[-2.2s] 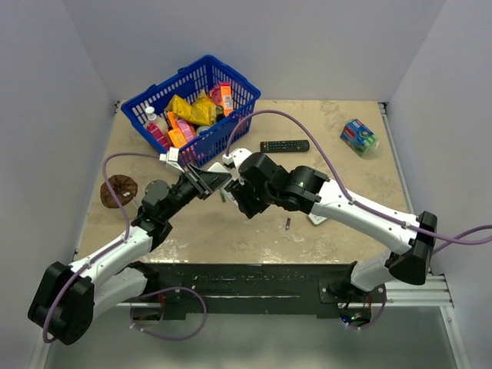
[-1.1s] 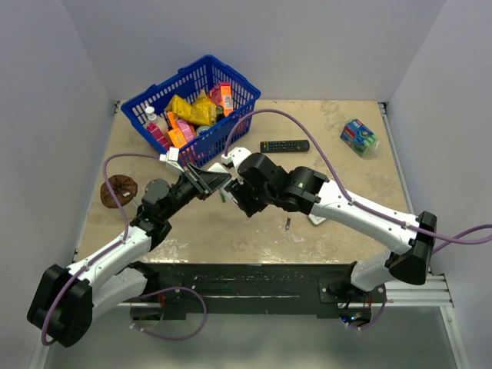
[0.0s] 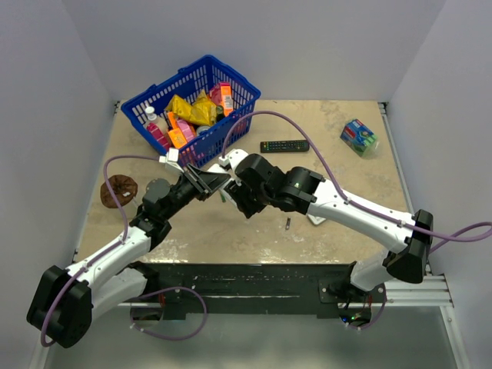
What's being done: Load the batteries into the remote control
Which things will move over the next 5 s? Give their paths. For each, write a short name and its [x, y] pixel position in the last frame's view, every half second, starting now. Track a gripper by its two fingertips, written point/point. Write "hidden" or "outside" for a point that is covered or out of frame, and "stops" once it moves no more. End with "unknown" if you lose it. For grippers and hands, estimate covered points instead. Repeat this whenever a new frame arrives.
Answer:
white remote control: [226, 184] [225, 182] [225, 181] [225, 180] [227, 181] [230, 185] [233, 190] [232, 190] [226, 188] [221, 189] [219, 193]
red-orange battery: hidden hidden hidden hidden hidden hidden hidden hidden [236, 198] [233, 201] [230, 207]
robot's left gripper: [228, 176]/[229, 175] [228, 174]/[229, 173] [229, 174]/[230, 173] [230, 171]/[232, 171] [234, 174]/[235, 174] [234, 177]/[236, 176] [232, 182]/[234, 180] [232, 183]/[233, 180] [229, 178]/[229, 176] [217, 183]/[219, 181] [218, 185]/[220, 184]
robot's right gripper: [241, 207]/[251, 197] [241, 205]/[251, 196] [241, 205]/[251, 196] [242, 207]/[251, 197] [239, 201]/[247, 193] [241, 200]/[248, 194] [245, 196]/[252, 190] [243, 190]/[249, 184] [244, 178]/[252, 172] [291, 211]/[305, 209] [318, 220]/[327, 224]

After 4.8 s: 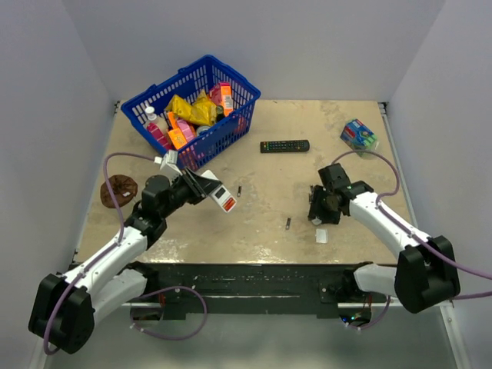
white remote control: [219, 191] [220, 195] [220, 196] [221, 197] [221, 197] [226, 194] [233, 184] [233, 165] [235, 162] stops
white battery cover: [321, 236] [321, 236] [319, 237] [308, 239] [301, 239] [296, 225] hidden hidden [250, 156] [251, 160] [254, 158]
red-orange battery: [230, 205] [231, 210] [231, 211] [231, 212] [231, 212] [236, 209] [244, 197] hidden hidden [248, 173] [250, 170]
robot's left gripper: [217, 183]/[219, 182] [220, 187]/[222, 186] [220, 188]/[222, 187] [221, 188]/[223, 187] [221, 188]/[223, 187] [225, 188]/[226, 186] [232, 178]/[233, 175] [234, 159]/[234, 155] [236, 158]/[236, 155] [238, 155]/[238, 152] [237, 153]/[236, 149]
robot's right gripper: [310, 218]/[321, 221] [322, 225]/[331, 230] [318, 227]/[327, 233] [307, 232]/[314, 235] [305, 237]/[307, 237] [304, 226]/[304, 226] [271, 167]/[271, 167] [257, 151]/[257, 151] [254, 154]/[254, 154] stops

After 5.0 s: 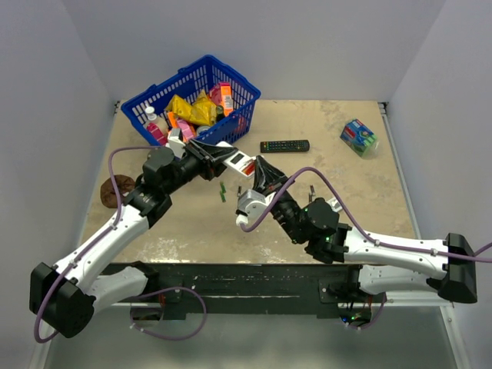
white remote control: [236, 159] [236, 157] [239, 157] [241, 161] [242, 164] [241, 167] [240, 166] [239, 165] [237, 164] stops
white battery cover: [254, 158] [258, 158] [255, 164] [254, 171] [254, 175] [252, 178] [251, 177] [250, 175] stops
red-orange battery: [250, 170] [249, 168] [250, 171] hidden hidden [251, 186] hidden hidden hidden hidden hidden
robot's left gripper: [237, 153]/[236, 149] [236, 151]/[236, 148] [239, 152]/[239, 148] [242, 155]/[242, 152] [244, 157]/[245, 155] [244, 161]/[244, 158] [239, 160]/[239, 157] [237, 157]/[237, 154] [236, 156]/[236, 153] stops
robot's right gripper: [256, 157]/[256, 156] [254, 159]/[254, 159] [254, 168]/[254, 167] [252, 174]/[252, 174] [252, 180]/[252, 180] [253, 180]/[253, 180] [255, 182]/[255, 182] [254, 183]/[254, 183] [252, 182]/[253, 181] [252, 181]/[253, 178] [251, 181]/[252, 177]

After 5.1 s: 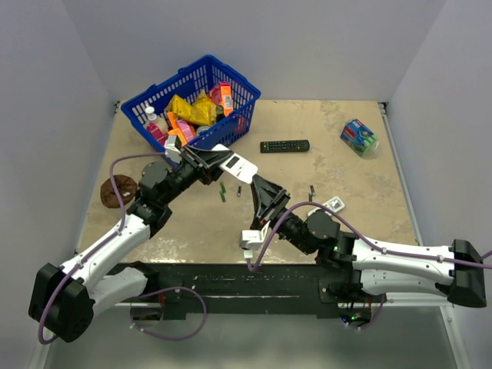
robot's right gripper: [251, 181]/[253, 176] [250, 182]/[252, 176] [249, 183]/[252, 174] [248, 184]/[251, 173] [246, 186]/[250, 169] [240, 188]/[253, 155] [241, 162]/[259, 137] [253, 163]/[263, 155] [253, 172]/[260, 168] stops

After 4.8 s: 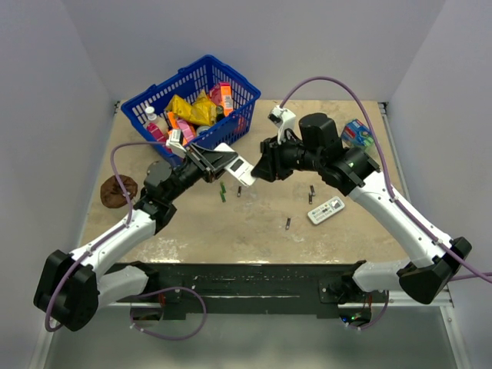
white battery cover: [247, 177] [250, 176] [254, 176] [257, 176] [255, 175] [253, 176] [250, 177] stops
robot's right gripper: [252, 172]/[258, 168] [254, 170]/[260, 167] [256, 168]/[262, 165] [257, 166]/[263, 164] [257, 166]/[263, 163] [254, 167]/[261, 164] [250, 171]/[258, 167] [248, 173]/[257, 167] [245, 174]/[257, 167] [242, 169]/[257, 160] [245, 157]/[257, 151]

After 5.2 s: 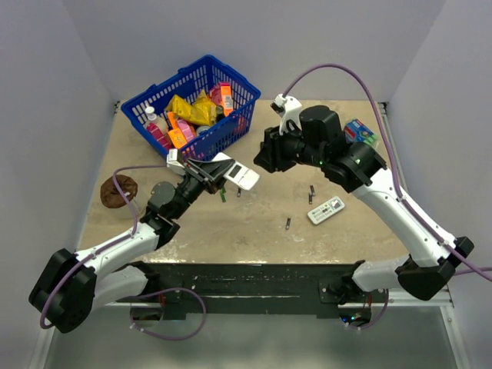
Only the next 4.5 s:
robot's right gripper: [254, 160]/[262, 156] [254, 168]/[256, 167] [251, 170]/[253, 169] [251, 171]/[252, 170] [254, 163]/[256, 162] [255, 168]/[257, 166] [254, 169]/[255, 168] [253, 170]/[255, 168] [251, 170]/[255, 167] [251, 167]/[258, 164]

